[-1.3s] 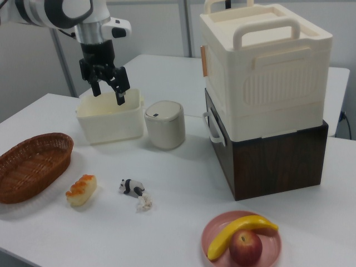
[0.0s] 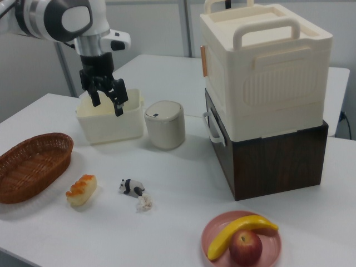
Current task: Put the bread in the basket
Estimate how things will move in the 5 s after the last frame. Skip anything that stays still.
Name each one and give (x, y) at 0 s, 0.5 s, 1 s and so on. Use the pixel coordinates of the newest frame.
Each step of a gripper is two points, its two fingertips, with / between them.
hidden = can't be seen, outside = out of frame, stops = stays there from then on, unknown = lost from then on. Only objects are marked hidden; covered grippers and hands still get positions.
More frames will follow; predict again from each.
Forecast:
golden bread roll: (82, 190) (82, 190) (82, 190) (82, 190) (82, 190) (82, 190) (85, 188) (89, 186) (78, 170) (64, 152) (52, 141)
gripper: (119, 115)/(98, 107) (121, 133)/(99, 126) (108, 155)/(85, 149) (99, 164)/(76, 159) (90, 177)/(68, 172) (94, 188)/(72, 184) (95, 194)/(77, 193) (93, 189)/(87, 189) (97, 166)/(94, 166) (82, 139)/(79, 139) (51, 144)/(48, 144)

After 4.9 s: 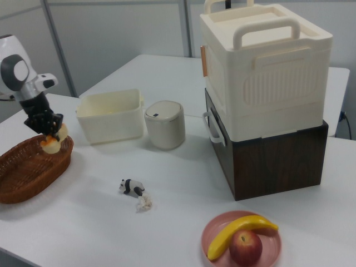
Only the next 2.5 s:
golden bread roll: (54, 139) (47, 151) (41, 163) (29, 167) (22, 167) (21, 167)
gripper: (56, 142)/(53, 143) (45, 150)/(42, 151) (48, 148)/(31, 150) (54, 144)/(32, 147) (99, 137)/(78, 137) (125, 126)/(105, 124)

